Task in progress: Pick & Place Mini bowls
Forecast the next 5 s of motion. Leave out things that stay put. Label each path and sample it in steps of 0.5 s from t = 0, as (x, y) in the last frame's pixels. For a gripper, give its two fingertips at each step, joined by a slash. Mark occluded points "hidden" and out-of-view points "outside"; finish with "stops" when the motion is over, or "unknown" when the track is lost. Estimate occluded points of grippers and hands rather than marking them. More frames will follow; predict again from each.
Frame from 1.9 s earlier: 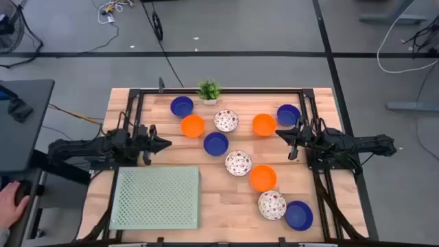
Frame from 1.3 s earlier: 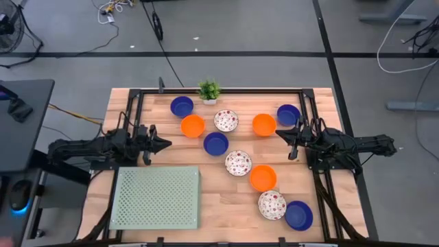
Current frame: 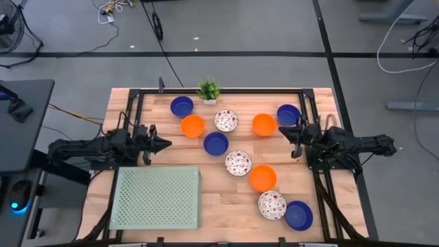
white floral bowl: (238, 163) (238, 163) (238, 163) (238, 162) (238, 160) (237, 160) (236, 166) (238, 170) (241, 173) stops
robot's left gripper: (172, 143)/(172, 144) (172, 143)/(172, 144) (172, 143)/(172, 144) (172, 143)/(172, 144) (172, 143)/(172, 144) (172, 142)/(172, 143) (165, 138)/(165, 139) (213, 169)/(211, 175) (239, 182)/(234, 192) stops
robot's right gripper: (279, 128)/(279, 127) (280, 130)/(280, 130) (251, 160)/(251, 159) (246, 182)/(245, 174) (241, 177)/(240, 170) (239, 171)/(239, 171) (238, 179)/(237, 178) (245, 187)/(245, 187) stops

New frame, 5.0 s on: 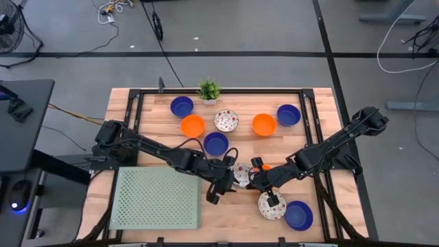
white floral bowl: (241, 175) (240, 176) (225, 188) (199, 198) (177, 201) (157, 205) (141, 208) (141, 207) (153, 197) (146, 184) (133, 183)
robot's left gripper: (239, 185)/(236, 192) (237, 188)/(236, 189) (231, 193)/(231, 193) (194, 214)/(194, 215) (153, 221)/(153, 221) (141, 225)/(142, 226) (139, 227)/(139, 228) (141, 227)/(141, 228) (154, 216)/(154, 216) (142, 199)/(142, 199) (129, 200)/(129, 201)
robot's right gripper: (247, 188)/(247, 187) (247, 188)/(247, 188) (248, 197)/(245, 190) (264, 209)/(260, 202) (261, 205)/(258, 199) stops

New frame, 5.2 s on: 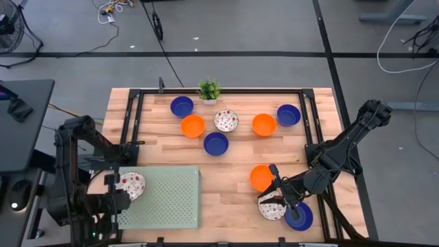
blue bowl: (216, 144) (216, 144) (216, 144) (216, 144) (216, 144) (216, 144) (216, 144) (216, 144) (217, 143) (221, 148) (212, 156)
robot's left gripper: (130, 202)/(130, 202) (122, 204)/(122, 206) (125, 204)/(126, 206) (127, 206)/(128, 208) (129, 203)/(131, 209) (157, 192)/(158, 201) (209, 156)/(209, 163) (225, 146)/(226, 156) (224, 149)/(225, 155) (224, 155)/(224, 156) (219, 178)/(219, 178)

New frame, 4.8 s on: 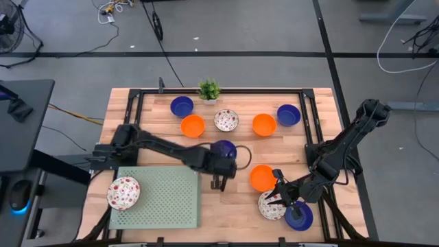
blue bowl: (224, 152) (193, 161) (183, 169) (181, 171) (180, 172) (180, 174) (179, 175) stops
robot's left gripper: (226, 167)/(226, 168) (193, 179)/(193, 179) (185, 186)/(185, 187) (184, 186)/(185, 187) (184, 186)/(184, 187) (185, 188)/(185, 189) (184, 190)/(184, 192) (184, 189)/(186, 196) (192, 186)/(192, 193) (200, 149)/(201, 156) (206, 119)/(208, 124)

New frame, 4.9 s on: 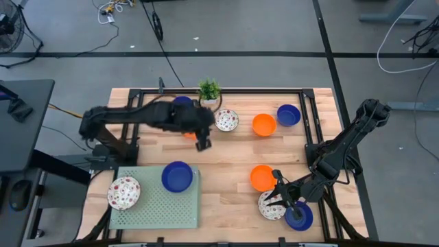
orange bowl: (193, 126) (193, 126) (193, 126) (193, 126) (193, 126) (193, 126) (193, 127) (195, 127) (203, 150) (189, 184) (165, 215)
robot's left gripper: (210, 123)/(212, 129) (201, 123)/(205, 127) (203, 129)/(208, 133) (202, 129)/(207, 133) (202, 132)/(205, 135) (203, 131)/(206, 134) (200, 131)/(203, 133) (202, 135)/(202, 135) (210, 149)/(210, 149) (178, 228)/(178, 228) (168, 232)/(168, 232)

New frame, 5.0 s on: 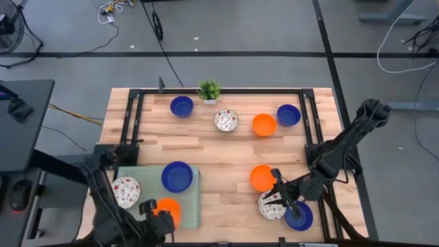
robot's left gripper: (168, 232)/(168, 232) (167, 237)/(167, 237) (166, 237)/(166, 238) (168, 234)/(169, 238) (168, 232)/(169, 240) (169, 234)/(169, 237) (169, 235)/(169, 236) (168, 236)/(168, 236) (169, 235)/(169, 235) outside (169, 237)/(169, 237)

